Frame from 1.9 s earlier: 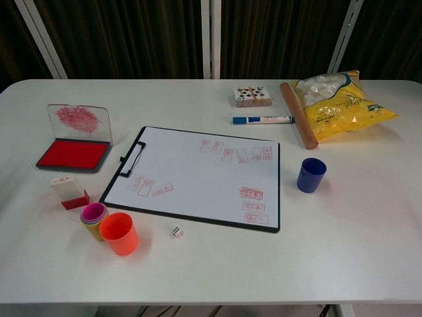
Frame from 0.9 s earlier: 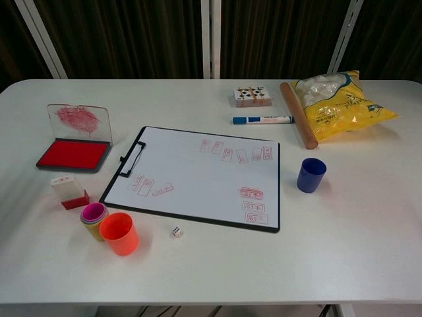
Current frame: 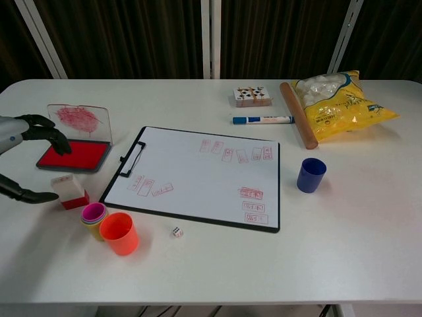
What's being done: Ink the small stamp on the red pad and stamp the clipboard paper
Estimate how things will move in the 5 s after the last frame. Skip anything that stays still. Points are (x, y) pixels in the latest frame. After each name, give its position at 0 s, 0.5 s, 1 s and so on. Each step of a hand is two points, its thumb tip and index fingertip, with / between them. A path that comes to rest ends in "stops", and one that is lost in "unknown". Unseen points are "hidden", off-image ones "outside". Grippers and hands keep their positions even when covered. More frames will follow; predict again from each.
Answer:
small white and red stamp: (71, 192) (71, 192) (72, 190) (74, 188) (75, 188) (75, 187) (76, 186) (76, 181) (73, 161) (66, 134) (70, 143)
silver and black robot hand: (58, 196)/(63, 155) (49, 194)/(55, 165) (59, 191)/(63, 167) (64, 186)/(66, 164) (71, 186)/(71, 167) (72, 187)/(71, 172) (72, 187)/(69, 174) (73, 182)/(66, 170) (70, 162)/(58, 151) (63, 135)/(47, 131) (70, 144)/(55, 139)

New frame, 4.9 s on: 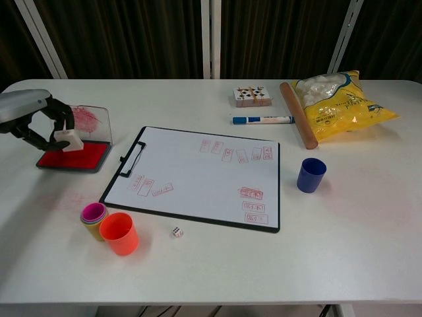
small white and red stamp: (70, 143) (71, 144) (68, 135) (100, 135) (166, 169) (175, 190) (175, 192) (175, 194) (161, 175) (101, 154) (43, 164)
silver and black robot hand: (69, 143)/(54, 139) (71, 146)/(57, 140) (67, 136)/(50, 132) (97, 137)/(80, 133) (164, 170)/(147, 166) (173, 192)/(157, 185) (175, 194)/(158, 189) (175, 197)/(157, 191) (160, 178)/(142, 172) (100, 156)/(82, 149) (42, 166)/(25, 160)

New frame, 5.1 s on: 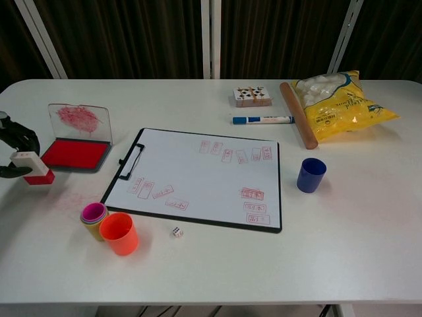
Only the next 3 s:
small white and red stamp: (33, 168) (39, 178) (40, 183) (40, 184) stops
silver and black robot hand: (32, 170)/(15, 164) (37, 179)/(20, 174) (37, 185)/(21, 180) (36, 186)/(24, 179) (33, 188)/(34, 172) (0, 185)/(11, 151) outside

